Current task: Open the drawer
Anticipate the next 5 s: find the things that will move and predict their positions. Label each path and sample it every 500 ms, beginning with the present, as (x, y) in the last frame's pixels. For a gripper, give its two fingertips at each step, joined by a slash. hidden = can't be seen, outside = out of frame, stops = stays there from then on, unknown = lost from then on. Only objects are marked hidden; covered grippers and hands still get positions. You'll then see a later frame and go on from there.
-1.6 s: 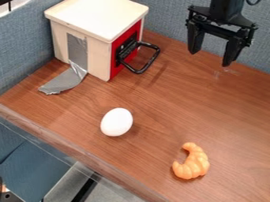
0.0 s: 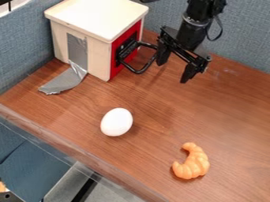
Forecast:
wooden drawer with red front: (111, 44) (111, 44) (111, 44) (111, 44) (111, 44) (115, 46) (128, 50) (141, 55) (147, 56) (156, 60) (164, 63)
black robot gripper: (160, 65)/(183, 82) (156, 61)/(177, 79) (152, 58)/(171, 75) (149, 58)/(166, 74) (148, 62)/(160, 73) (153, 67)/(159, 71) (169, 73)/(176, 77) (185, 77)/(193, 80) (193, 78)/(200, 80) (204, 80)/(212, 83) (213, 83)/(222, 85)

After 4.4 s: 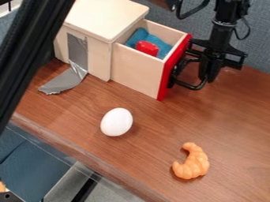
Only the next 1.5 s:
wooden drawer with red front: (155, 59) (162, 62) (165, 64) (165, 64)
black robot gripper: (202, 80)/(210, 82) (212, 82)/(220, 85) (211, 83)/(226, 88) (205, 84)/(232, 92)

